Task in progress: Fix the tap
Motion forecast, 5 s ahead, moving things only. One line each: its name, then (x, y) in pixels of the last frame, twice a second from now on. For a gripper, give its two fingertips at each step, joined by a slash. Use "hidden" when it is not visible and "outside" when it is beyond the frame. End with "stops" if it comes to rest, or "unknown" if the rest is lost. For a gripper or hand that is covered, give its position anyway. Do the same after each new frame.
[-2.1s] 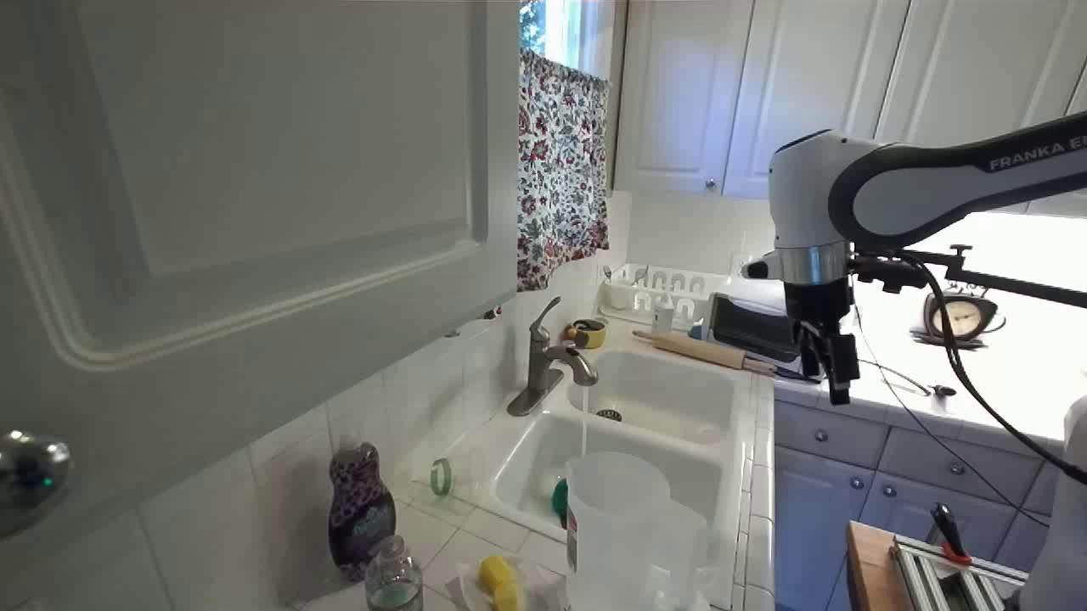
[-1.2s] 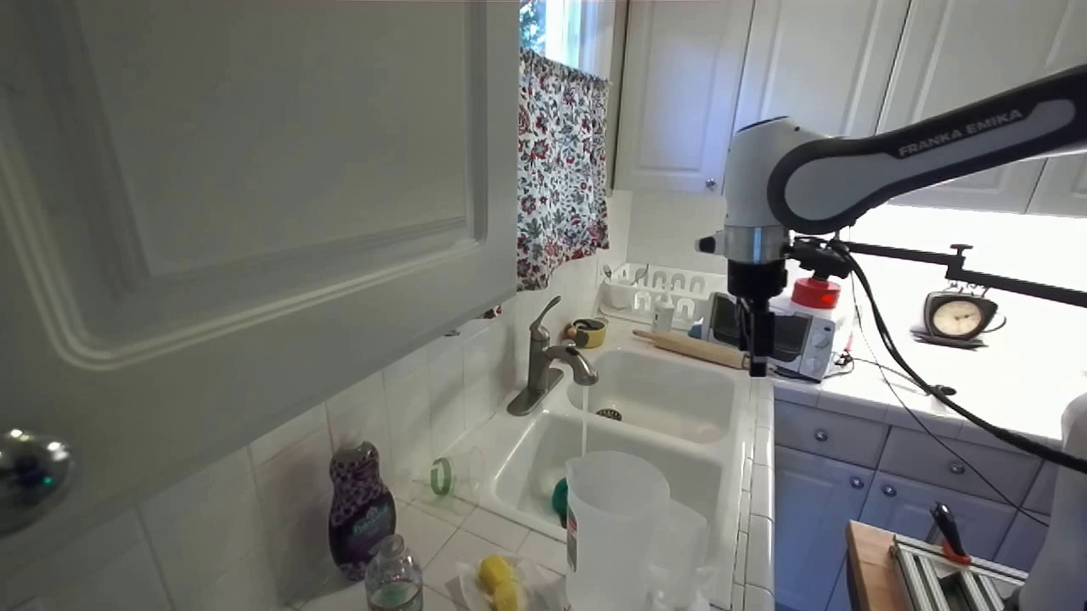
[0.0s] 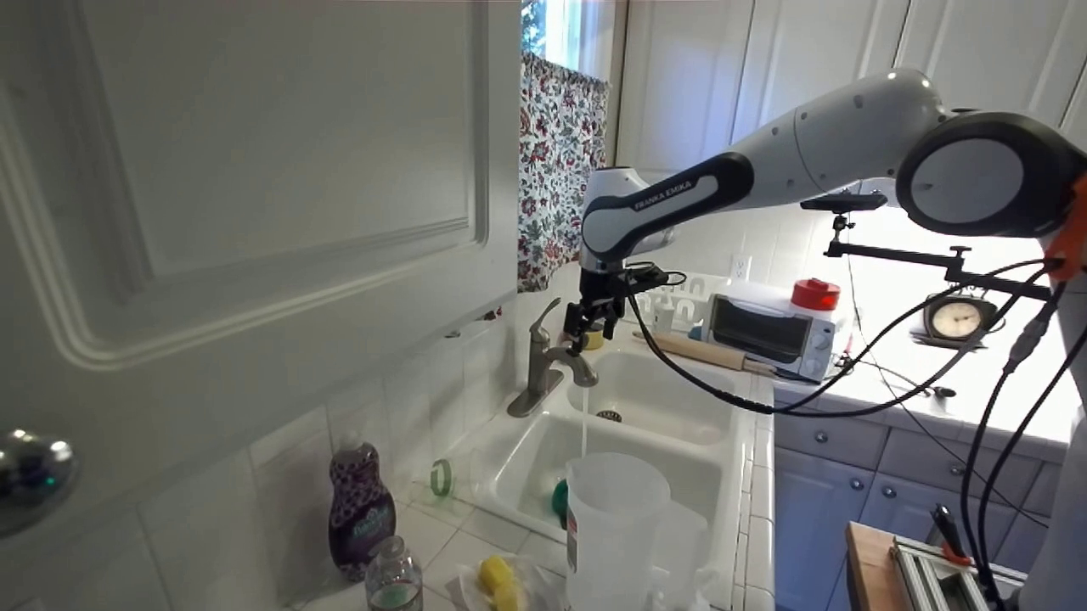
metal faucet spout: (572, 362) (572, 362) (574, 361) (576, 360) (580, 359) (596, 352) (602, 347) (597, 354) (593, 360) stops
gripper: (607, 338)/(578, 350) (604, 342)/(576, 354) (594, 356)/(566, 369) (585, 365)/(569, 372) (595, 357)/(583, 364) (624, 352)/(614, 359) (643, 342)/(633, 347) (653, 323)/(642, 328) (649, 325)/(632, 332) (619, 320)/(592, 328) (606, 337)/(577, 345)

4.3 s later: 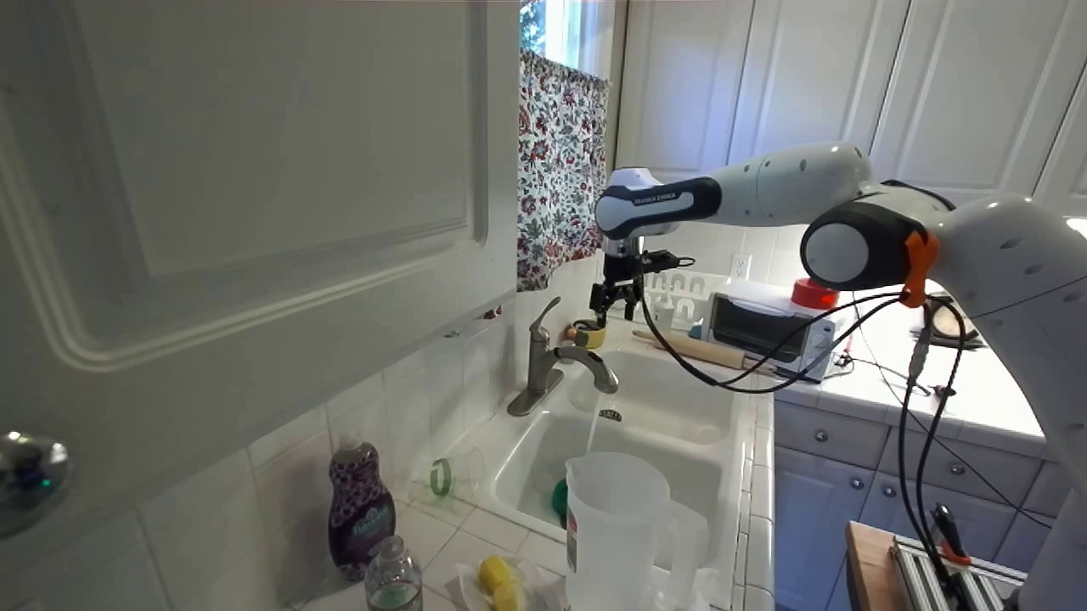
gripper: (629, 320)/(603, 328) (606, 331)/(578, 339) (619, 340)/(590, 349) (632, 348)/(603, 357) (625, 353)/(597, 362) (615, 357)/(589, 368) (601, 367)/(587, 373) (600, 366)/(590, 370) (607, 357)/(597, 361) (603, 357)/(592, 361) (596, 361)/(586, 364)

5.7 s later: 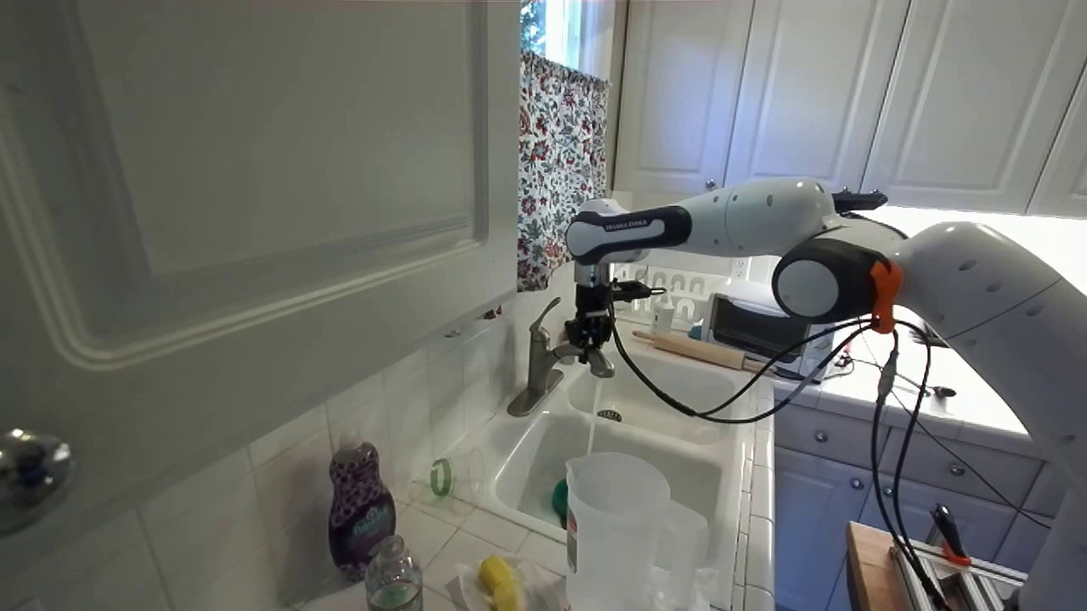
gripper: (596, 360)/(585, 363) (598, 359)/(588, 363) (600, 359)/(591, 364) (600, 359)/(591, 364) (599, 360)/(589, 365) (599, 360)/(589, 365) (607, 353)/(582, 362) (609, 338)/(580, 348) (613, 336)/(585, 346) (624, 344)/(595, 353) (626, 344)/(597, 353)

